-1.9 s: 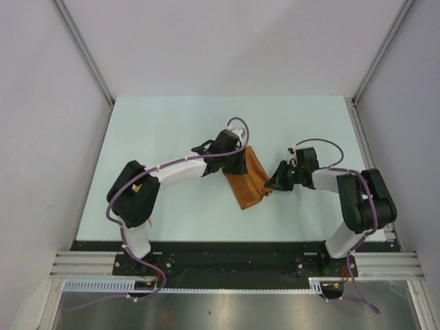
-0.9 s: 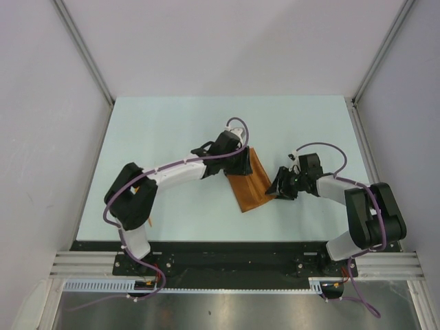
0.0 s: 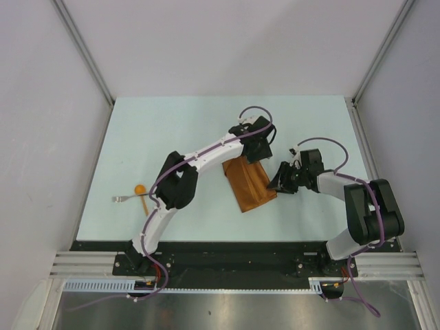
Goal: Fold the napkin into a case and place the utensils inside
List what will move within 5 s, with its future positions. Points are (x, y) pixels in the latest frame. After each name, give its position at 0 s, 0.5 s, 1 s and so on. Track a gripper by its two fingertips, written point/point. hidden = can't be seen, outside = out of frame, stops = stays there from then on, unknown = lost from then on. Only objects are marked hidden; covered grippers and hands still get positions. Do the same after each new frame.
orange cloth napkin: (249, 181) (249, 181) (249, 182) (247, 182) (245, 183) (244, 182) (244, 181) (244, 179) (243, 179) stops
robot's left gripper: (257, 161)/(268, 158) (254, 171)/(267, 165) (259, 170)/(264, 168) (261, 171)/(261, 171) (256, 171)/(256, 171) (253, 172)/(266, 170) (262, 187)/(278, 194) (253, 199)/(267, 209) (258, 203)/(259, 204) (249, 197)/(249, 197) (248, 196)/(248, 196)
robot's right gripper: (267, 187)/(273, 189) (264, 188)/(268, 190) (263, 189)/(266, 190) (260, 191)/(260, 191) (250, 193)/(250, 193) (263, 185)/(275, 190) (285, 181)/(299, 194) (286, 179)/(300, 192) (279, 178)/(291, 190) (259, 176)/(270, 187) (249, 173)/(258, 185)

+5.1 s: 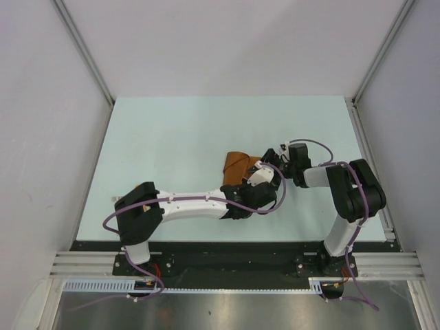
orange cloth napkin: (240, 180) (239, 181) (238, 182) (239, 183) (240, 183) (242, 186) (244, 189) (247, 186) (247, 186) (244, 186) (241, 186)
robot's left gripper: (247, 195)/(247, 195) (245, 199)/(245, 199) (242, 194)/(260, 205) (241, 189)/(257, 201) (249, 195)/(250, 197) (253, 196)/(253, 196) (253, 202)/(257, 204) (243, 179)/(243, 179) (243, 182)/(243, 182) (244, 182)/(244, 182) (230, 174)/(246, 176)
robot's right gripper: (247, 172)/(257, 184) (253, 171)/(255, 174) (254, 176)/(254, 176) (255, 178)/(255, 178) (257, 179)/(257, 179) (259, 174)/(259, 174) (259, 173)/(259, 173) (261, 170)/(261, 170) (257, 169)/(257, 169) (245, 171)/(245, 171) (243, 172)/(243, 172)

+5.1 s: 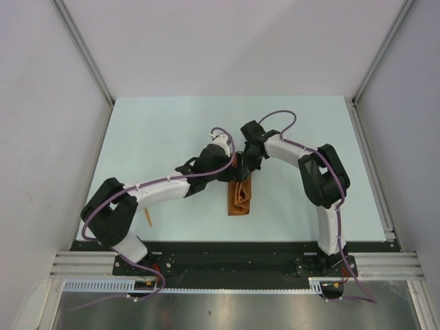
robot's left gripper: (230, 172)/(249, 173) (226, 183)/(242, 185) (231, 183)/(233, 183) (232, 184)/(234, 184) (232, 185)/(234, 185) (223, 180)/(236, 181) (218, 171)/(223, 170) (220, 172)/(224, 171) (219, 167)/(228, 166) (221, 167)/(227, 167) (222, 166)/(230, 166)
robot's right gripper: (243, 172)/(243, 172) (240, 172)/(240, 172) (234, 163)/(250, 168) (244, 164)/(258, 169) (237, 159)/(240, 160) (233, 161)/(233, 161) (233, 161)/(233, 161) (229, 165)/(231, 165) (232, 169)/(233, 170) stops

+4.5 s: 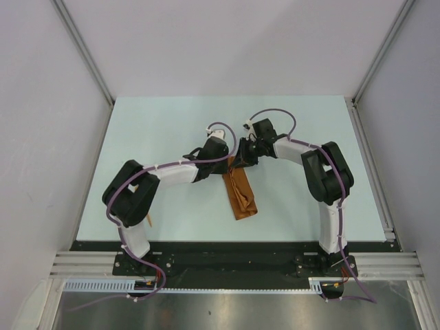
robot's left gripper: (221, 167)/(227, 167) (223, 165)/(230, 166) (227, 166)/(227, 166) (227, 167)/(227, 167) (222, 168)/(228, 168) (231, 159)/(232, 159) (228, 167)/(230, 168) (227, 167)/(230, 168) (228, 166)/(228, 166) (225, 165)/(225, 165) (224, 166)/(224, 166)
robot's right gripper: (232, 166)/(233, 167) (234, 167)/(234, 167) (234, 167)/(234, 167) (232, 169)/(232, 169) (234, 170)/(234, 170) (234, 170)/(234, 170) (234, 170)/(234, 170) (234, 170)/(234, 170) (233, 171)/(233, 171) (227, 174)/(227, 174) (225, 173)/(227, 174)

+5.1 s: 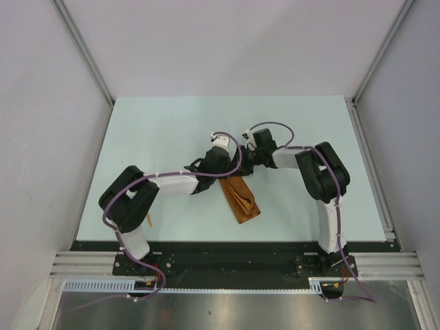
robot's right gripper: (225, 173)/(228, 175) (226, 168)/(230, 171) (229, 162)/(232, 166) (228, 159)/(228, 159) (224, 166)/(224, 166) (223, 169)/(223, 169) (221, 170)/(221, 170) (222, 169)/(222, 169) (230, 168)/(230, 168) (222, 171)/(222, 171) (223, 170)/(223, 170)

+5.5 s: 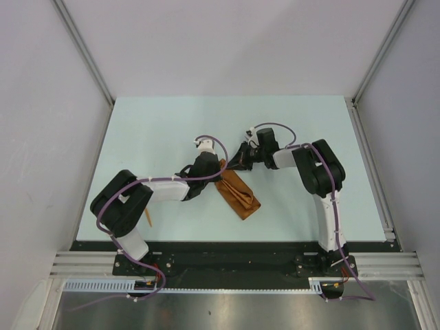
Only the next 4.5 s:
robot's left gripper: (220, 170)/(220, 170) (219, 170)/(219, 170) (216, 172)/(216, 172) (212, 172)/(221, 171) (219, 171)/(222, 170) (220, 172)/(225, 171) (225, 186)/(225, 186) (227, 193)/(227, 193) stops
robot's right gripper: (225, 167)/(225, 167) (217, 170)/(217, 170) (214, 173)/(214, 173) (227, 169)/(227, 169) (239, 187)/(239, 187) (235, 199)/(235, 199) (230, 194)/(239, 189) (238, 203)/(246, 195) (244, 203)/(246, 201) (245, 204)/(245, 204)

